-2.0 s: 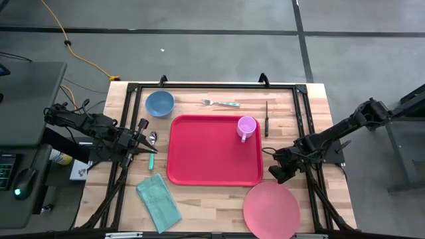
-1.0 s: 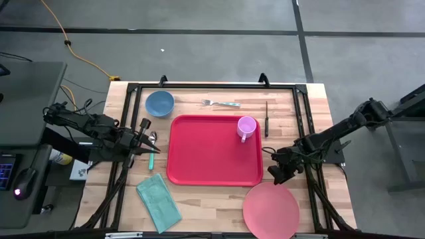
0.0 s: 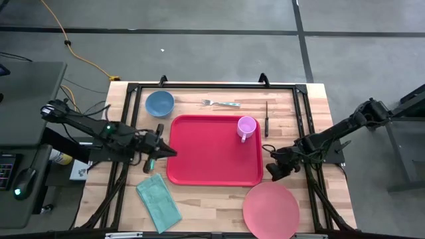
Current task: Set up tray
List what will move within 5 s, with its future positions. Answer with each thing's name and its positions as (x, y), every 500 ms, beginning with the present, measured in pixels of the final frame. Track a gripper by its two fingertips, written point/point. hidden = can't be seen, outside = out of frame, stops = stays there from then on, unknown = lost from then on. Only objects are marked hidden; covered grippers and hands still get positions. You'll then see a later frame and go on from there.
robot's left gripper: (177, 153)/(176, 156) (193, 158)/(193, 160) (202, 169)/(202, 171) (224, 199)/(224, 200) (241, 208)/(242, 209) (239, 203)/(240, 204) (240, 203)/(242, 203) (237, 211)/(238, 211) (236, 209)/(241, 211) (242, 208)/(250, 210) (250, 207)/(256, 209)
robot's right gripper: (271, 181)/(271, 181) (257, 167)/(257, 167) (280, 117)/(280, 117) (295, 108)/(295, 108) (295, 105)/(295, 105) (292, 109)/(292, 109) (297, 114)/(297, 114) (304, 112)/(304, 112) stops

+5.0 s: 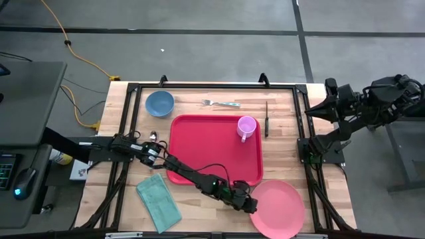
pink plate: (277, 209) (280, 207) (283, 203) (277, 195) (258, 181) (226, 152) (215, 144) (213, 147) (216, 151) (221, 154) (227, 156)
robot's left gripper: (250, 207)/(256, 209) (253, 206)/(253, 206) (255, 200)/(255, 200) (250, 200)/(251, 200) (231, 179)/(231, 179) (197, 150)/(197, 150) (197, 140)/(197, 140) (187, 144)/(187, 144) (193, 151)/(193, 151) (197, 154)/(197, 154) (203, 157)/(203, 157)

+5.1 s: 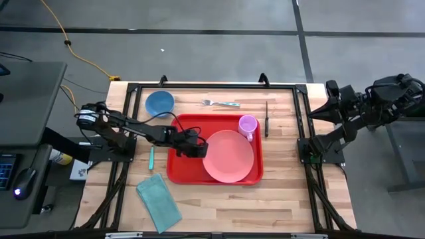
robot's left gripper: (205, 157)/(205, 157) (205, 158)/(205, 158) (205, 155)/(205, 155) (208, 156)/(208, 156) (207, 156)/(209, 156) (208, 150)/(211, 150) (193, 123)/(195, 124) (151, 89)/(153, 93) (99, 55)/(103, 59) (101, 57)/(103, 59) (107, 62)/(111, 70)
robot's right gripper: (307, 117)/(307, 117) (307, 117)/(307, 117) (307, 116)/(307, 116) (305, 118)/(305, 118) (304, 118)/(304, 118) (305, 120)/(305, 120) (305, 121)/(305, 121) (302, 108)/(302, 108) (296, 100)/(296, 100) (286, 105)/(286, 105) (287, 107)/(287, 107)

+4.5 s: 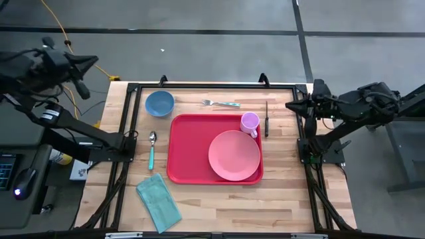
robot's left gripper: (101, 57)/(103, 59) (107, 62)/(111, 70) (124, 101)/(121, 112) (135, 100)/(135, 111) (125, 76)/(130, 86) (135, 75)/(139, 82) (134, 81)/(139, 87) (132, 85)/(138, 91) (133, 89)/(139, 94) (142, 97)/(148, 101) (142, 102)/(148, 105)
robot's right gripper: (286, 105)/(286, 105) (287, 107)/(287, 107) (288, 105)/(288, 105) (288, 105)/(288, 105) (286, 106)/(286, 106) (281, 111)/(281, 111) (278, 114)/(278, 114) (277, 116)/(277, 116) stops

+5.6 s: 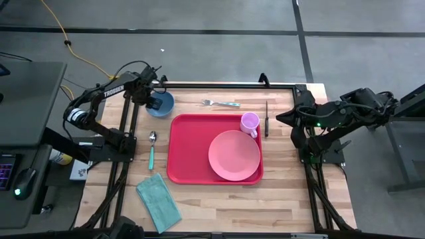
blue bowl: (159, 104) (162, 104) (163, 105) (163, 101) (171, 98) (185, 114) (212, 142) (229, 149) (235, 149) (236, 157) (239, 161)
robot's left gripper: (143, 104)/(150, 107) (149, 105)/(153, 106) (152, 105)/(152, 105) (153, 102)/(154, 102) (160, 83)/(161, 83) (180, 105)/(180, 105) (209, 133)/(209, 133) (222, 140)/(222, 140) (226, 138)/(226, 138) (230, 146)/(230, 146) (232, 151)/(232, 151)
robot's right gripper: (276, 118)/(276, 118) (276, 119)/(276, 119) (276, 120)/(276, 120) (276, 120)/(276, 120) (284, 107)/(284, 107) (309, 87)/(309, 87) (314, 88)/(314, 88) (312, 92)/(312, 92) stops

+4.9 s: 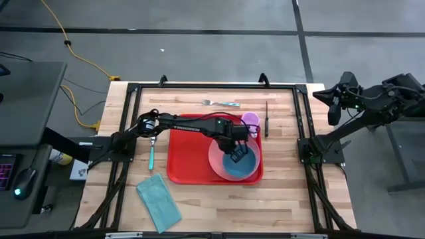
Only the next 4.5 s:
robot's left gripper: (230, 150)/(230, 151) (230, 150)/(230, 150) (229, 148)/(233, 151) (229, 142)/(235, 147) (209, 126)/(214, 132) (174, 108)/(179, 113) (144, 123)/(148, 126) (131, 158)/(134, 160) (132, 180)/(136, 183) (158, 190)/(162, 192)

